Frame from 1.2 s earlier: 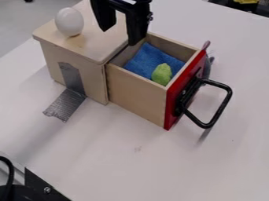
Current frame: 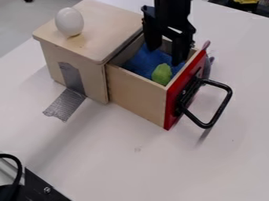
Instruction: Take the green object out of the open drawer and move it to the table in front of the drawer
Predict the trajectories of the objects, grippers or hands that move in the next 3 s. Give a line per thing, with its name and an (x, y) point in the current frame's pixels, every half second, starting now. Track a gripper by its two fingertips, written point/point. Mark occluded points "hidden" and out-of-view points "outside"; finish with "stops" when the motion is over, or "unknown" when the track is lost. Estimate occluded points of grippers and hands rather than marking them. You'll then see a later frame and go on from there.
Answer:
green plush toy: (162, 75) (167, 75) (166, 73) (164, 45) (129, 80) (94, 126) (100, 136)
wooden drawer with red front: (158, 80) (164, 80) (167, 80) stops
black robot gripper: (154, 49)/(179, 63) (154, 64)/(178, 79) (155, 72)/(173, 83) (155, 46)/(171, 56) (119, 81)/(137, 93) (85, 127)/(103, 140) (89, 136)/(109, 151)

